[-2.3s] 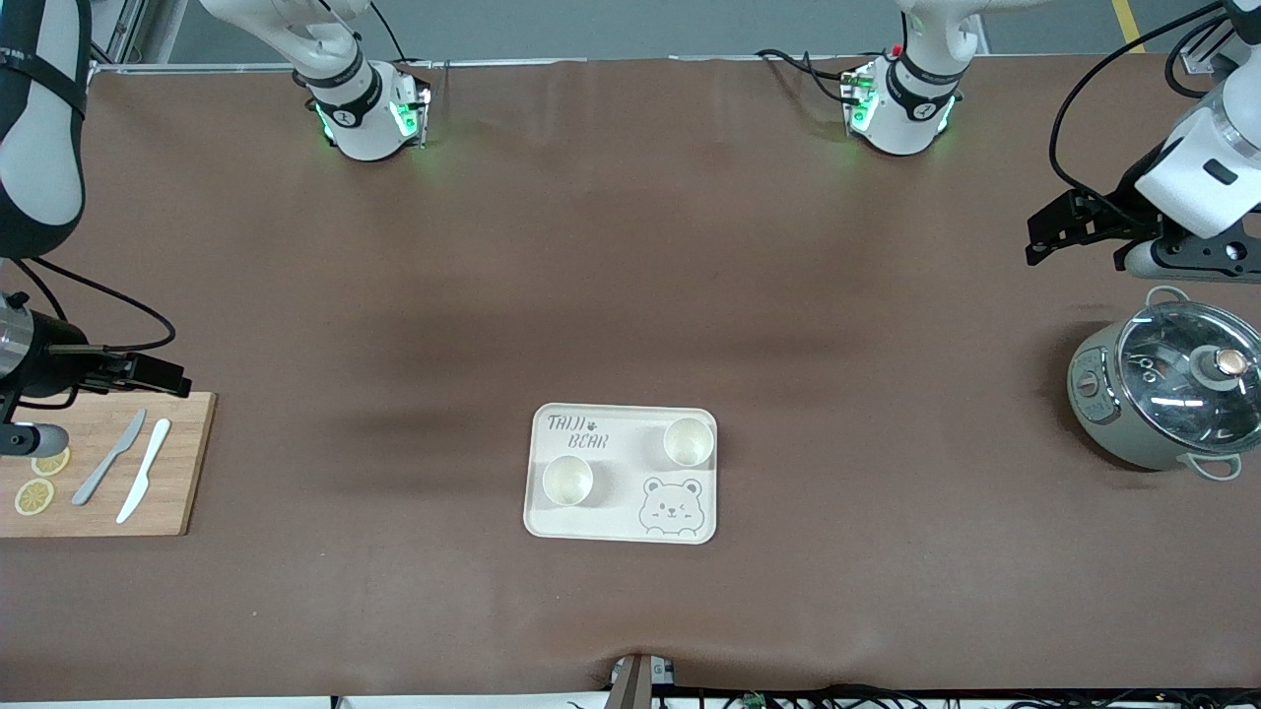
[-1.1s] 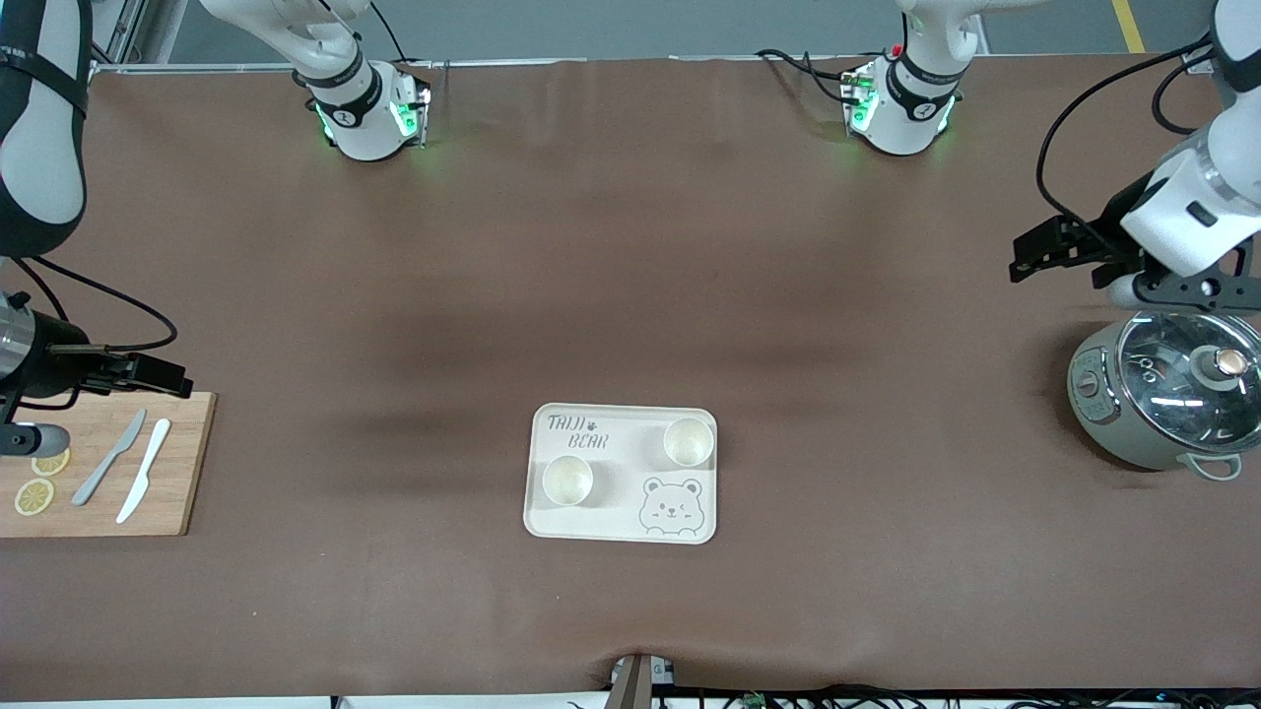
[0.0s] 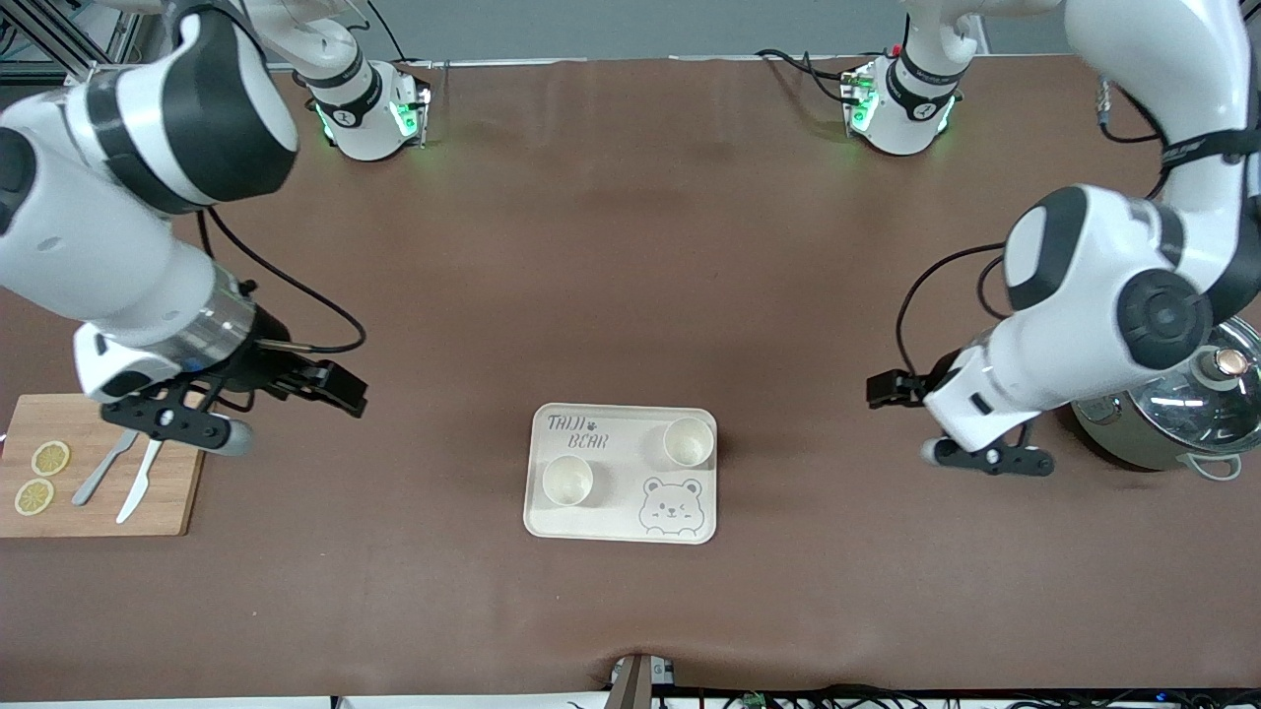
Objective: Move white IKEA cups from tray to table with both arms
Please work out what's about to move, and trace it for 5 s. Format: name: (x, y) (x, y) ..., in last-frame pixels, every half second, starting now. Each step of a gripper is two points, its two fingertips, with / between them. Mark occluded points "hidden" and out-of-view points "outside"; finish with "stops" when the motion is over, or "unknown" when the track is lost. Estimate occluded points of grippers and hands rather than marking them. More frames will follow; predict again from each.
white cup: (688, 441) (688, 441) (688, 441) (688, 441) (688, 441) (689, 442) (691, 443) (702, 445) (730, 444) (785, 430) (851, 410)
robot's left gripper: (873, 402)/(939, 410) (797, 429)/(861, 436) (734, 443)/(795, 447) (706, 454)/(763, 455) (696, 449)/(742, 448) (707, 446)/(719, 446) (708, 446)/(710, 446) (712, 449)/(714, 449) (754, 448)/(756, 449) (805, 432)/(808, 432) (875, 412)/(878, 412)
robot's right gripper: (290, 392)/(359, 408) (409, 418)/(473, 435) (469, 444)/(531, 457) (469, 464)/(529, 475) (492, 469)/(548, 478) (509, 470)/(564, 477) (514, 476)/(567, 484) (515, 478)/(568, 485) (529, 483)/(562, 487) (546, 485)/(549, 485) (546, 487)/(549, 487)

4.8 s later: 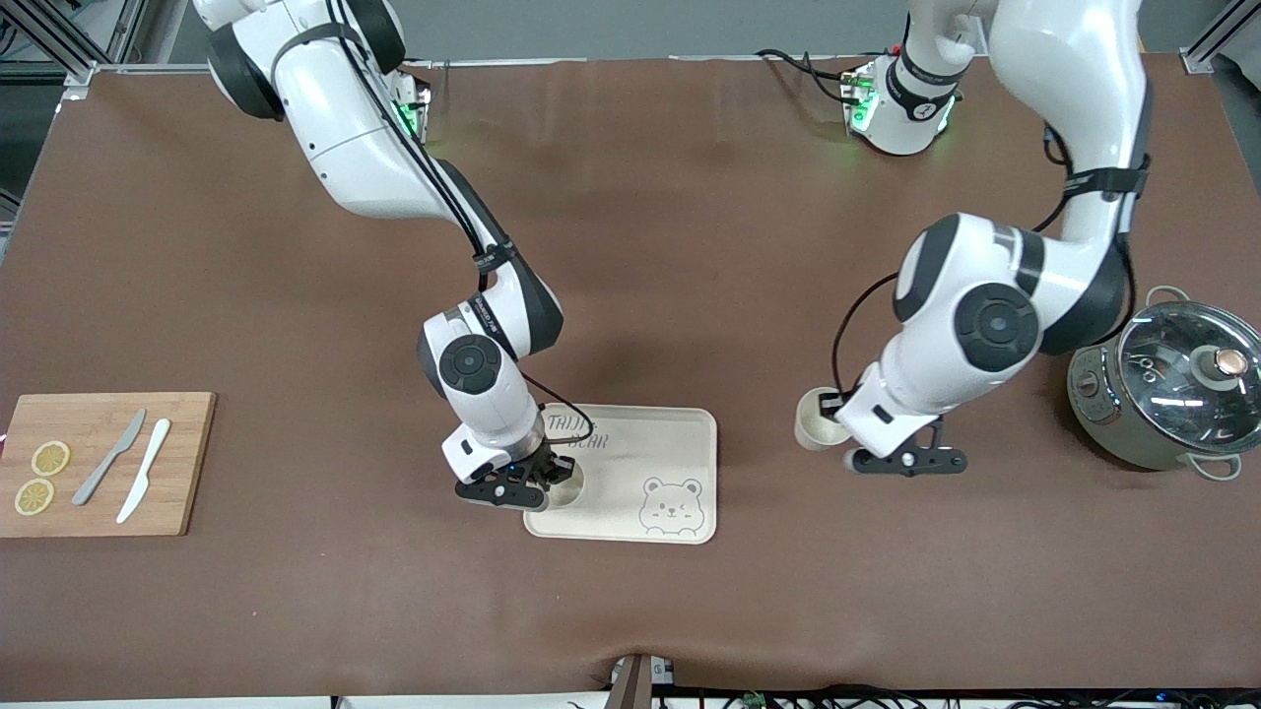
white cup: (560, 483) (543, 484) (472, 474) (371, 456) (297, 441) (299, 439) (309, 438) (316, 438) (323, 439) (329, 441) (333, 444)
white cup: (822, 420) (881, 395) (907, 379) (918, 371) (928, 364) stops
robot's left gripper: (843, 422)/(845, 421) (917, 395)/(919, 395) (945, 382)/(947, 382) (946, 376)/(948, 376) (947, 368)/(950, 368) (941, 362)/(943, 362) (932, 360)/(943, 361) (919, 359)/(966, 363) (936, 355)/(991, 360) (941, 352)/(1001, 353) (969, 335)/(1036, 335)
robot's right gripper: (547, 485)/(549, 485) (536, 487)/(538, 488) (442, 490)/(445, 491) (338, 467)/(340, 467) (278, 450)/(280, 450) (284, 449)/(286, 449) (294, 448)/(297, 447) (300, 448)/(303, 447) (305, 449)/(308, 449) (312, 451)/(314, 451) (316, 453)/(323, 452)

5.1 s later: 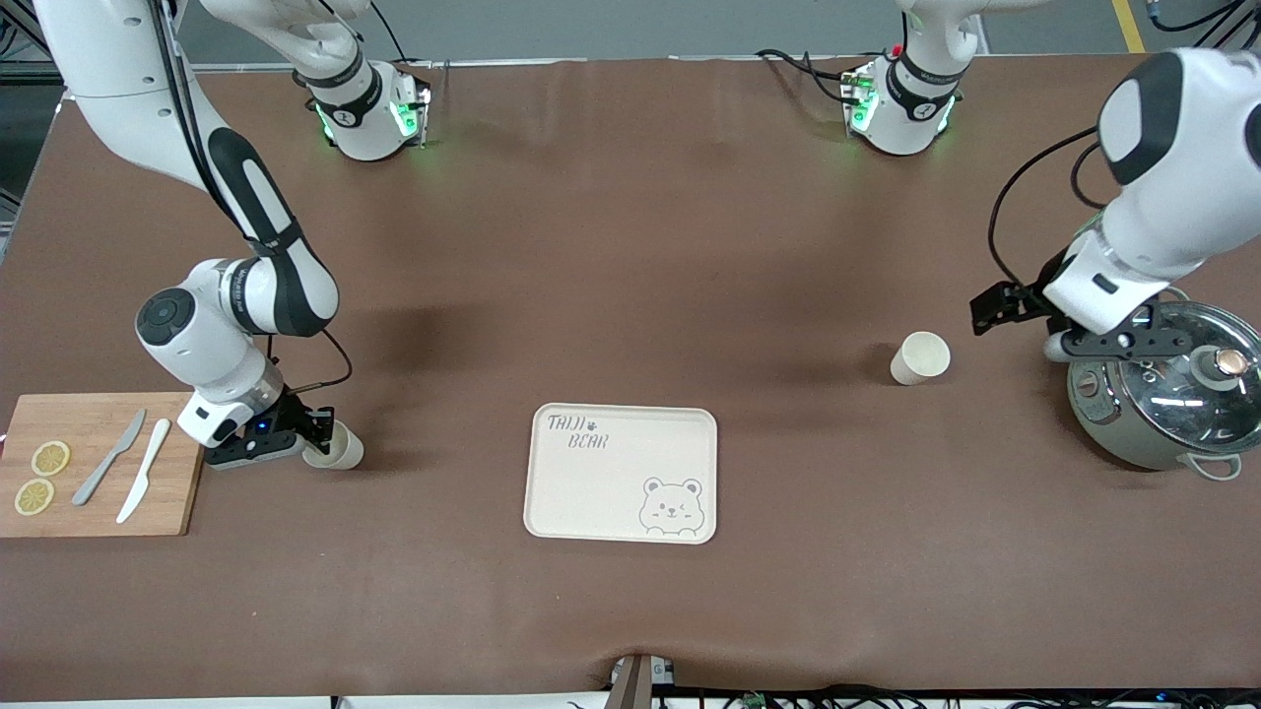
robot's left gripper: (976, 330)/(1044, 330) (1011, 304)/(1089, 305) (1013, 281)/(1096, 283) (1036, 250)/(1125, 253) (1036, 246)/(1125, 249) (1033, 254)/(1120, 257) stops
robot's right gripper: (313, 454)/(326, 451) (290, 456)/(341, 444) (269, 447)/(324, 435) (229, 429)/(286, 415) (177, 403)/(240, 390) (149, 378)/(215, 367) (137, 356)/(206, 351) (158, 347)/(229, 344) stops

